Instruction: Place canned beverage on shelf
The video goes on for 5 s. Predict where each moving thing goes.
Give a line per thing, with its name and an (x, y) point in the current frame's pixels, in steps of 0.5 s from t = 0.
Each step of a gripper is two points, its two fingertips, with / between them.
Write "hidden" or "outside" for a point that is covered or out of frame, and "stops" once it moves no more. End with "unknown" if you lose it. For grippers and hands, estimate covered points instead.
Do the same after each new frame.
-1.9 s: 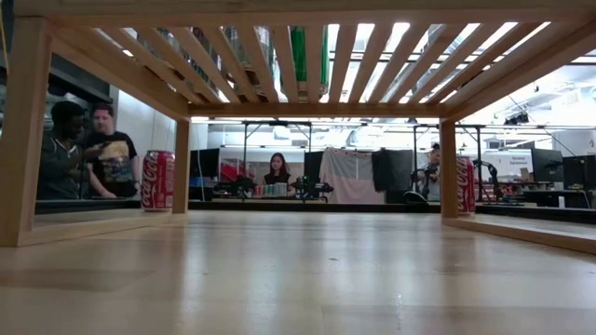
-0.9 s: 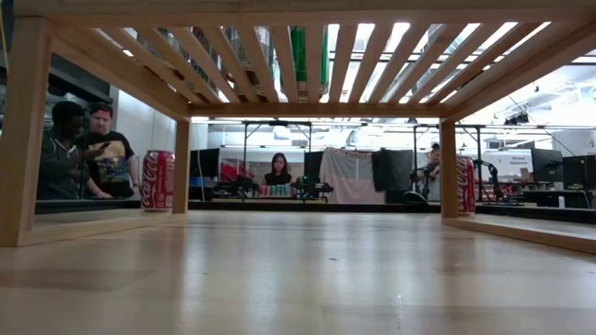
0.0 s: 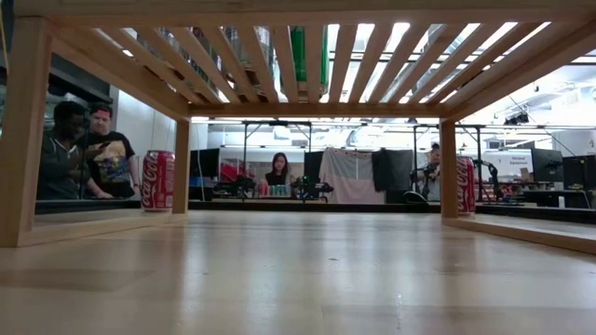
green soda can: hidden (307, 2) (306, 12) (306, 30) stops
right gripper: outside outside (277, 17)/(333, 17) (277, 26)/(336, 26) (277, 29)/(336, 29) outside outside outside outside outside outside

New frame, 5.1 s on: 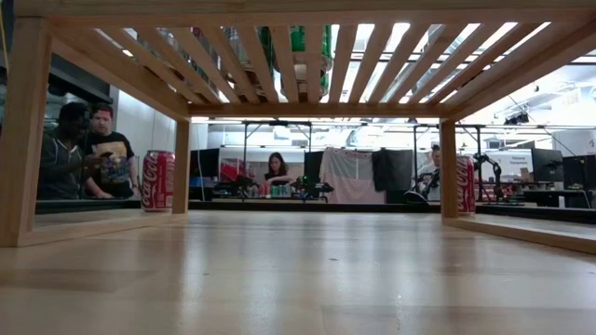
right gripper: outside outside outside outside outside outside outside outside (428, 90)/(474, 93) (431, 141)/(475, 140) (429, 144)/(470, 141)

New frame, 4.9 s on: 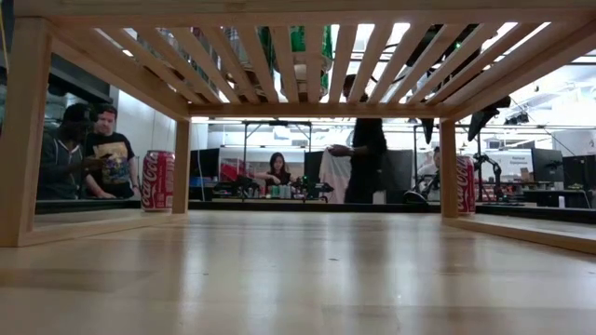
red Coca-Cola can: (461, 185) (461, 185) (461, 185) (460, 185) (455, 185) (437, 146) (402, 55) (380, 27) (368, 46) (363, 57) (361, 59)
right gripper: (428, 144)/(470, 141) (430, 145)/(471, 140) (432, 164)/(472, 158) (437, 184)/(474, 175) (439, 190)/(470, 180) (421, 149)/(452, 140) (383, 56)/(422, 49) (359, 25)/(402, 21) (346, 45)/(391, 41) (341, 54)/(386, 50) (338, 55)/(385, 51)

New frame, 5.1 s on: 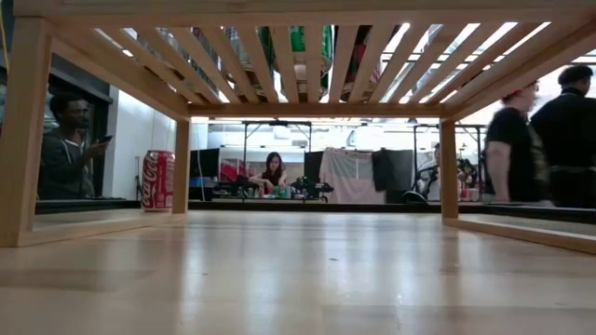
red Coca-Cola can: (157, 181) (157, 181) (157, 181) (157, 181) (157, 181) (157, 181) (157, 181) (157, 181) (157, 181) (156, 181) (158, 157)
left gripper: outside outside outside outside outside outside (125, 88)/(165, 88) (135, 135)/(172, 134) (141, 155)/(177, 154) (144, 165)/(176, 164) (147, 150)/(177, 148)
right gripper: (338, 55)/(385, 51) (336, 55)/(388, 51) (334, 55)/(391, 51) (333, 42)/(395, 39) outside outside outside outside outside outside outside

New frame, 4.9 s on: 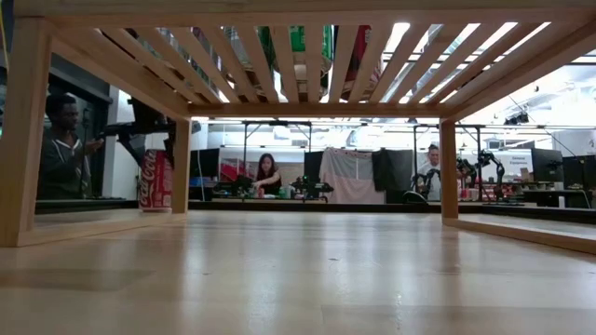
red Coca-Cola can: (155, 181) (168, 62) hidden hidden hidden hidden hidden hidden hidden hidden hidden
left gripper: (146, 173)/(175, 171) (151, 58)/(186, 56) outside outside outside outside outside outside outside outside outside

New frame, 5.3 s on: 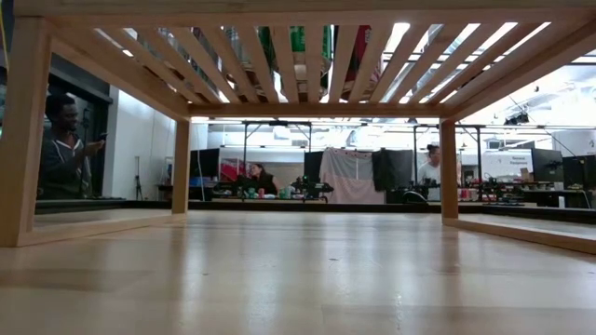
red Coca-Cola can: hidden hidden hidden hidden hidden hidden hidden (376, 14) (374, 26) (376, 31) (377, 37)
right gripper: outside outside outside outside outside outside outside (350, 11)/(403, 9) (348, 23)/(402, 20) (350, 28)/(404, 26) (351, 33)/(405, 31)

